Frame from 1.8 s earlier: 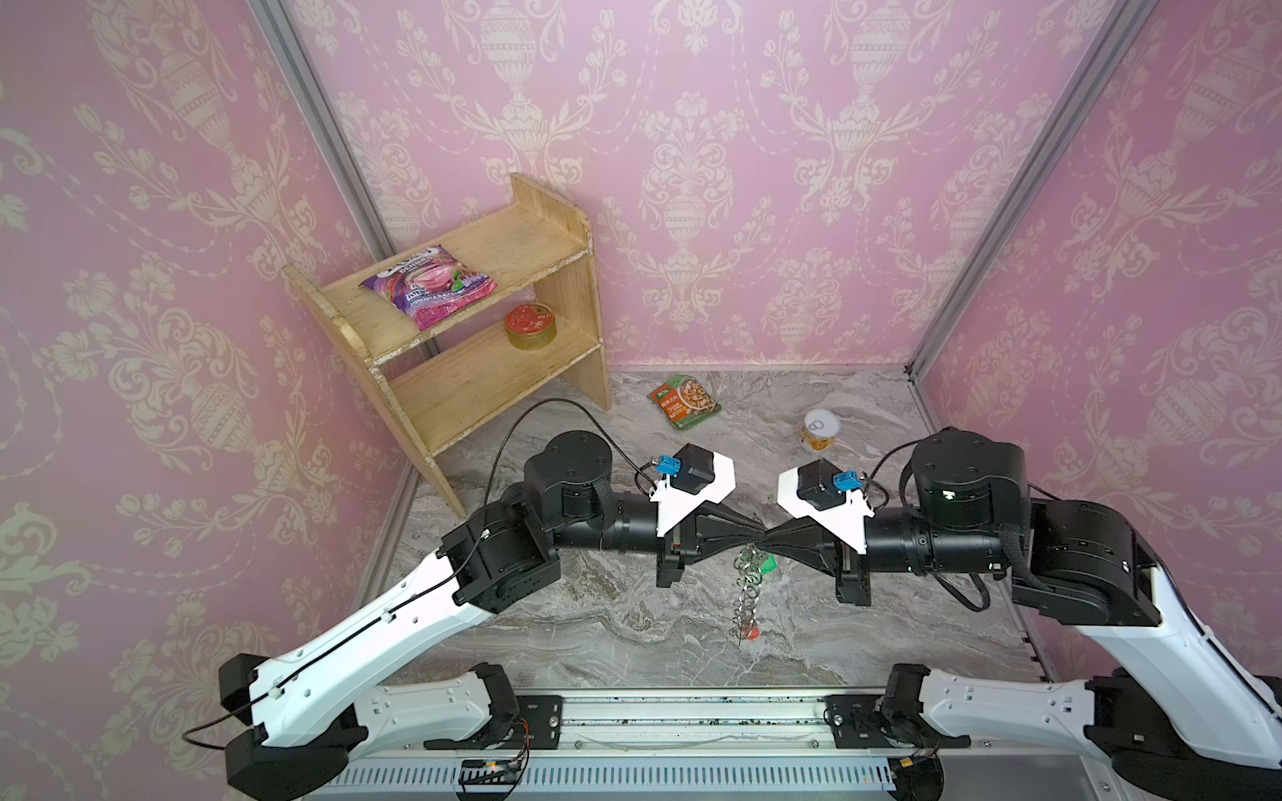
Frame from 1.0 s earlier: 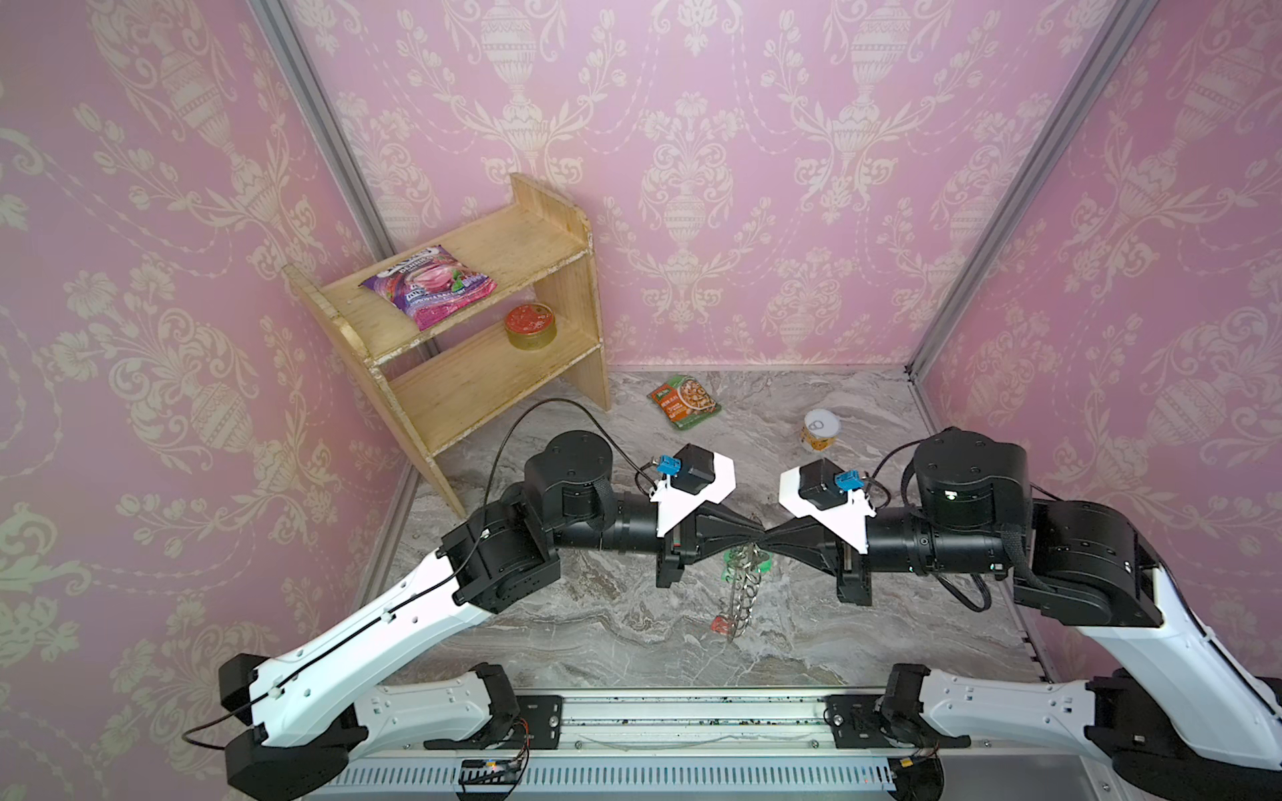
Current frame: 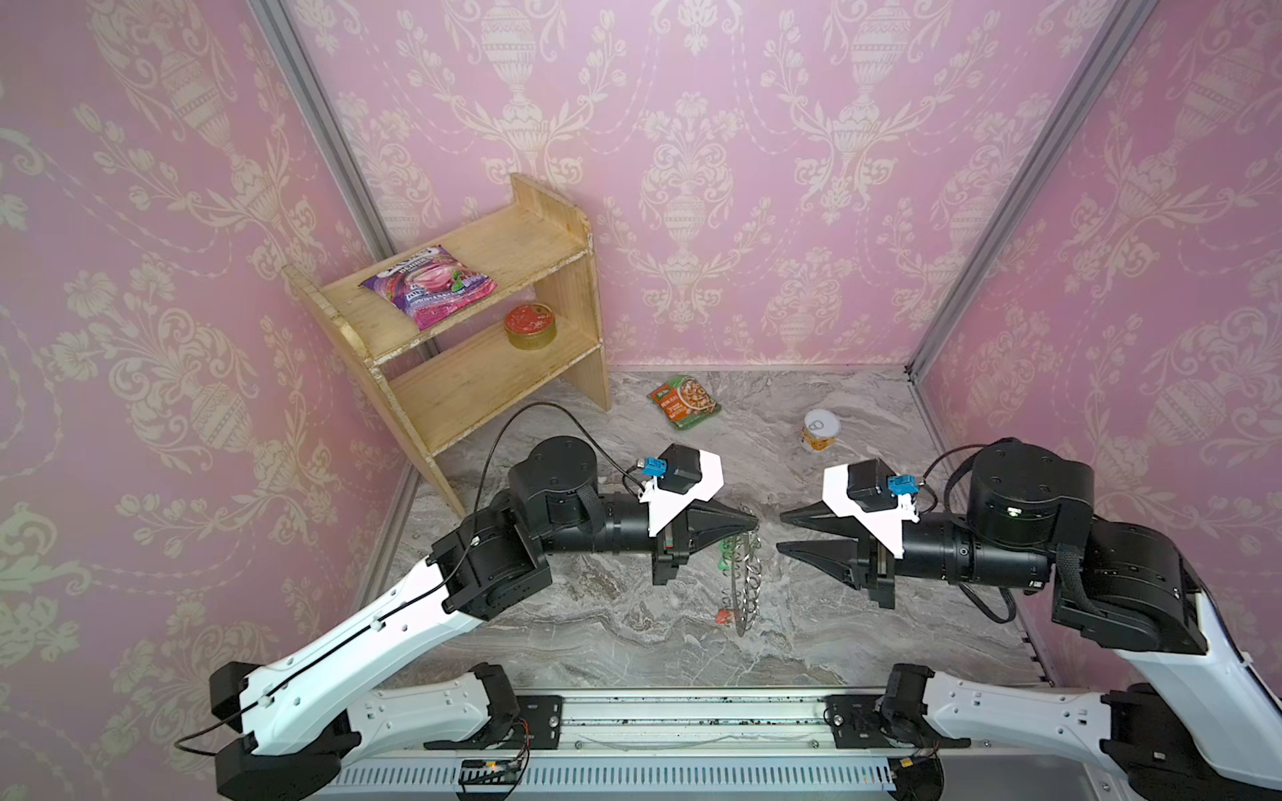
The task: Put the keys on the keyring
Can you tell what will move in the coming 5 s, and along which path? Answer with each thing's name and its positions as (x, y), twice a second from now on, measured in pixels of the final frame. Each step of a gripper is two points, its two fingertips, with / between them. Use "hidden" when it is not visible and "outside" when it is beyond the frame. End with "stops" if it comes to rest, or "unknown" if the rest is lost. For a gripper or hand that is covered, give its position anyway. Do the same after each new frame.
metal keyring with tagged keys: (745, 573) (747, 567) (731, 552) (717, 535) (715, 526) (731, 541) (742, 550) (743, 554) stops
robot's left gripper: (755, 523)/(755, 524) (758, 510)/(758, 512) (760, 506)/(760, 507) (761, 501)/(761, 502) (762, 496)/(762, 497) (762, 497)/(762, 498) (762, 498)/(763, 499) (762, 503)/(762, 505) stops
robot's right gripper: (775, 545)/(778, 519) (767, 542)/(770, 517) (755, 536)/(756, 525) (744, 532)/(744, 530) (739, 531)/(739, 525) (740, 543)/(741, 523) (757, 551)/(760, 520) (787, 547)/(790, 517) (768, 528)/(770, 510) stops

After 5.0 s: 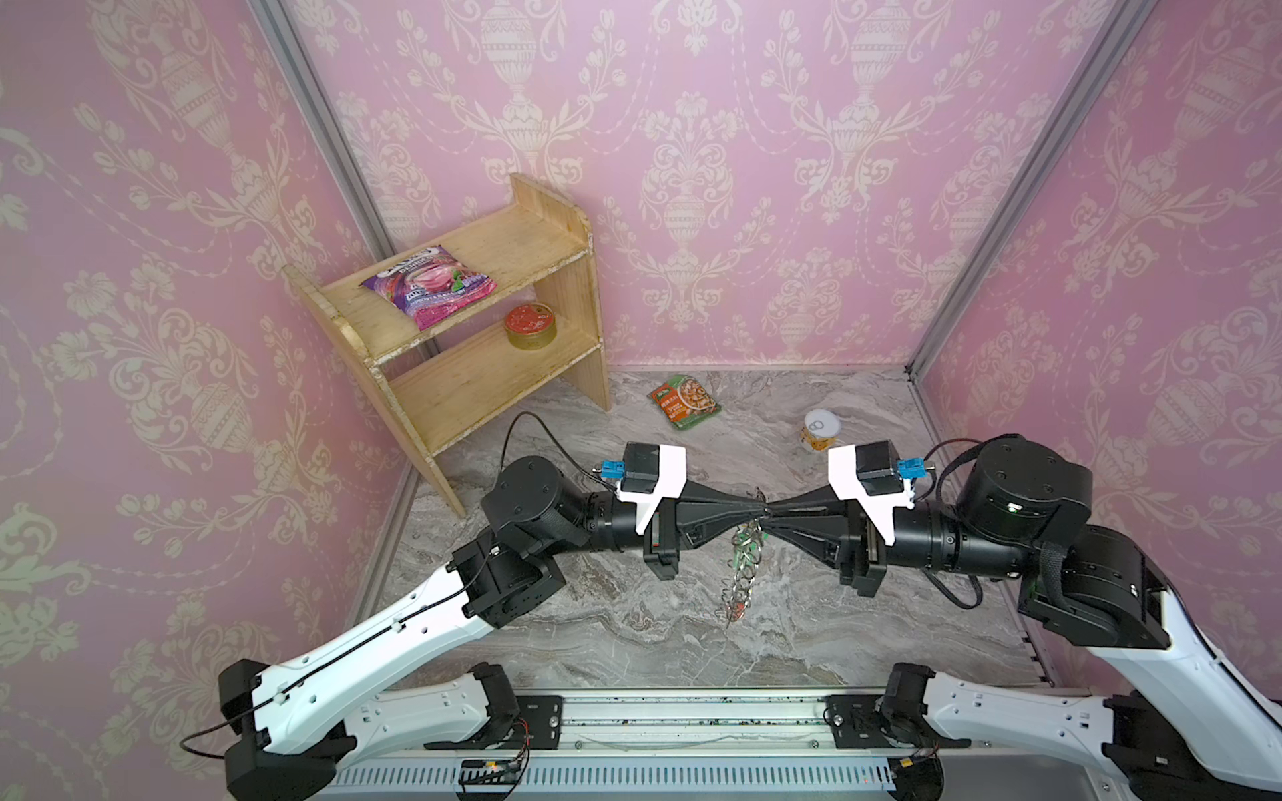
robot's left gripper: (763, 508)/(763, 509) (763, 509)/(763, 510) (756, 504)/(759, 527) (748, 506)/(756, 542) (755, 523)/(757, 533) (757, 526)/(759, 534) (758, 532)/(758, 534) (753, 531)/(754, 532) (757, 508)/(757, 509) stops
robot's right gripper: (760, 522)/(761, 511) (759, 520)/(760, 516) (758, 527)/(758, 527) (756, 538)/(756, 538) (753, 537)/(753, 536) (755, 537)/(755, 537) (757, 537)/(757, 537) (762, 540)/(765, 518) (770, 545)/(773, 519) (763, 540)/(766, 514) (756, 544)/(758, 520)

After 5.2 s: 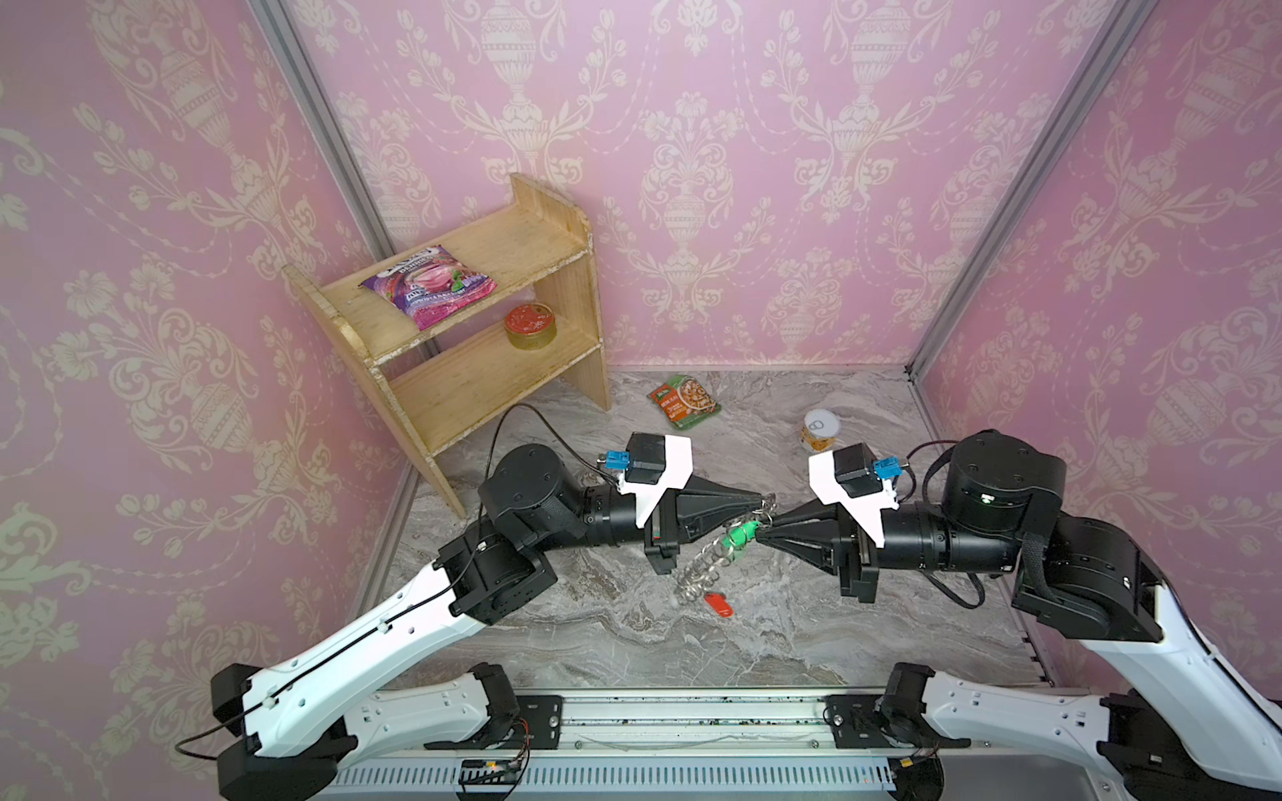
metal keyring with tagged keys: (725, 549) (719, 537) (714, 517) (751, 537) (764, 553) (757, 558) (761, 551) (770, 551) (770, 550) (764, 548) (758, 547)
robot's right gripper: (757, 535)/(757, 529) (754, 531)/(754, 530) (737, 527)/(737, 526) (757, 536)/(758, 518) (790, 534)/(793, 503) (793, 524)/(799, 492) (760, 527)/(763, 495) (774, 527)/(777, 498) (777, 515)/(782, 490) (767, 518)/(770, 493) (766, 512)/(768, 498)

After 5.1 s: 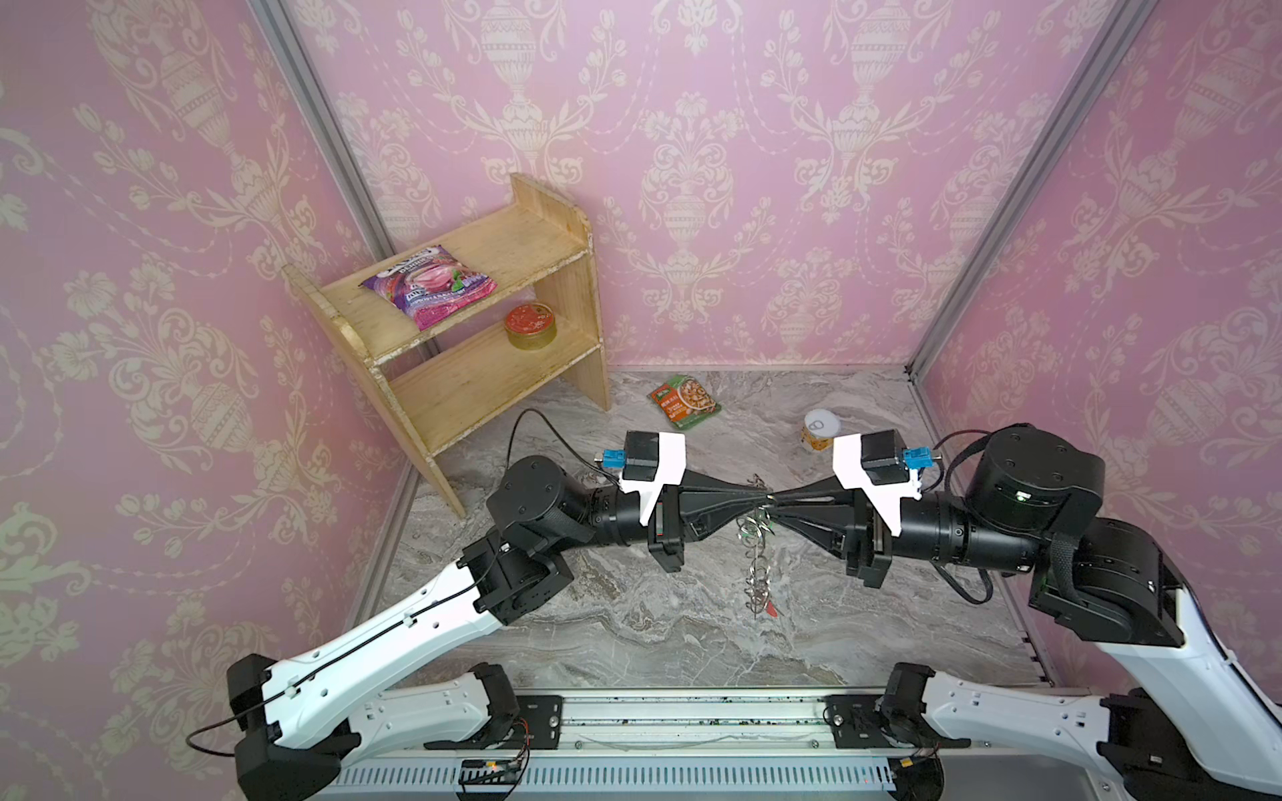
metal keyring with tagged keys: (757, 547) (754, 547) (751, 548) (749, 550) (746, 558) (743, 561) (740, 553) (736, 547) (733, 550) stops
robot's left gripper: (766, 496)/(766, 498) (766, 498)/(766, 499) (766, 499)/(766, 500) (764, 499)/(764, 500) (761, 502)/(761, 504) (757, 505)/(758, 511) (748, 497)/(753, 525) (739, 495)/(745, 527) (749, 502)/(752, 520) stops

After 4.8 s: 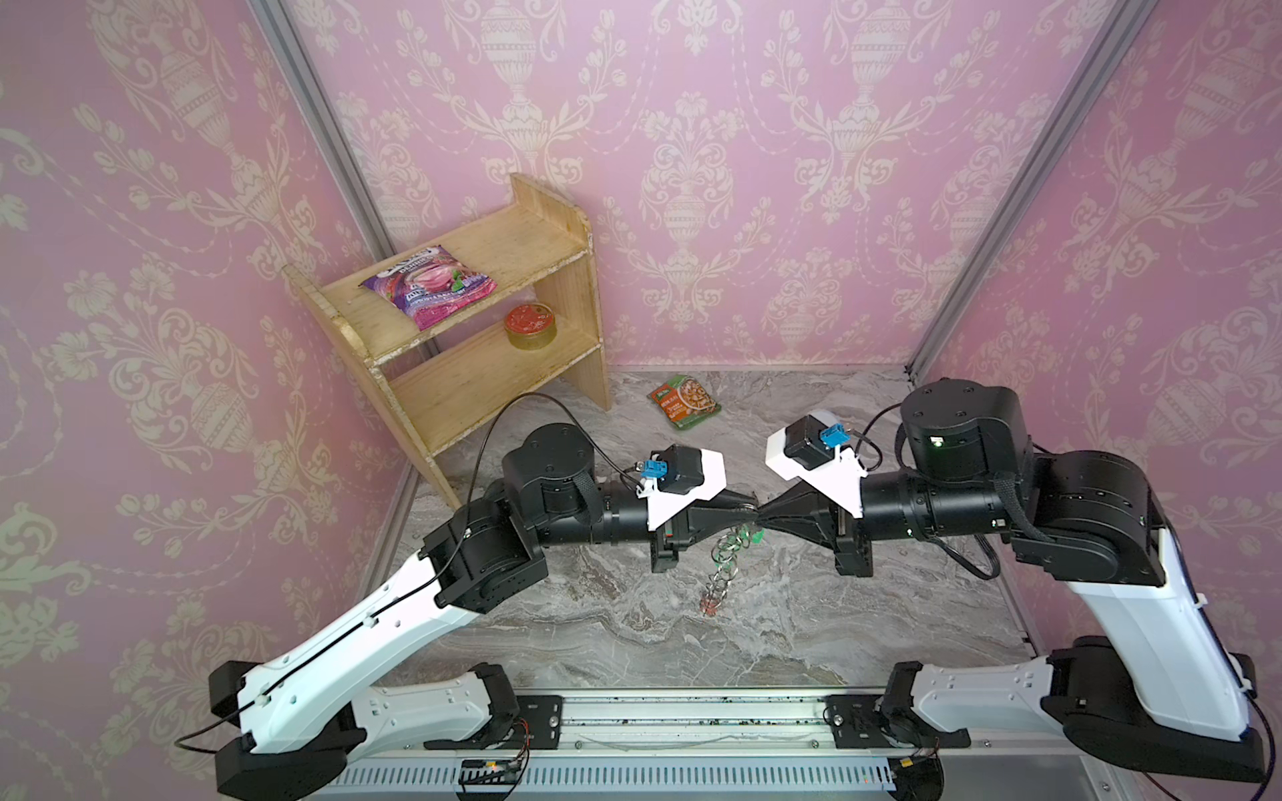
metal keyring with tagged keys: (727, 555) (735, 559) (741, 556) (736, 551) (714, 542) (691, 533) (698, 529) (720, 537) (720, 532) (724, 541) (732, 541)
robot's left gripper: (754, 504)/(756, 516) (755, 510)/(755, 511) (756, 508)/(756, 509) (760, 501)/(761, 502) (753, 498)/(753, 499) (755, 492)/(756, 493) stops
robot's right gripper: (756, 517)/(756, 517) (756, 517)/(756, 517) (759, 523)/(762, 504) (757, 527)/(760, 503) (756, 519)/(756, 519) (731, 526)/(731, 525) (732, 521)/(732, 520) (731, 528)/(731, 522) (728, 550)/(730, 522) (759, 544)/(763, 510) (747, 528)/(751, 501)

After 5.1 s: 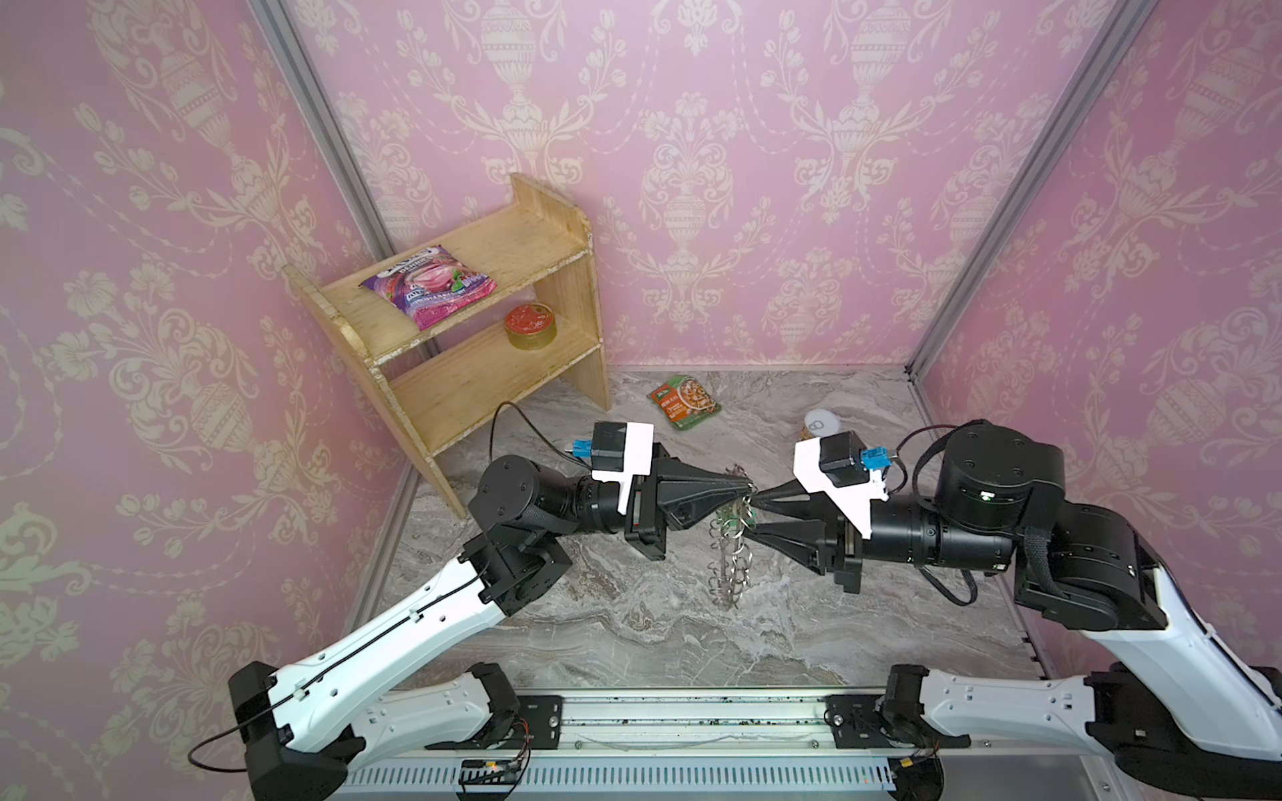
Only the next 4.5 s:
metal keyring with tagged keys: (733, 539) (741, 535) (741, 547) (740, 548) (740, 552) (735, 547) (719, 551) (709, 555) (696, 557) (683, 563)
robot's left gripper: (748, 485)/(748, 486) (747, 484)/(747, 486) (745, 482)/(745, 484) (754, 490)/(754, 491) (753, 489)/(753, 490) (755, 495)/(755, 497) (744, 502)/(744, 503) (692, 485)/(709, 545) (622, 479)/(661, 537) (613, 480)/(655, 537)
robot's right gripper: (743, 529)/(747, 503) (735, 518)/(736, 512) (736, 516)/(736, 515) (752, 509)/(752, 509) (760, 512)/(760, 511) (770, 506)/(771, 505) (762, 507)/(762, 506) (735, 511)/(735, 510) (709, 524)/(709, 524) (698, 550)/(698, 550)

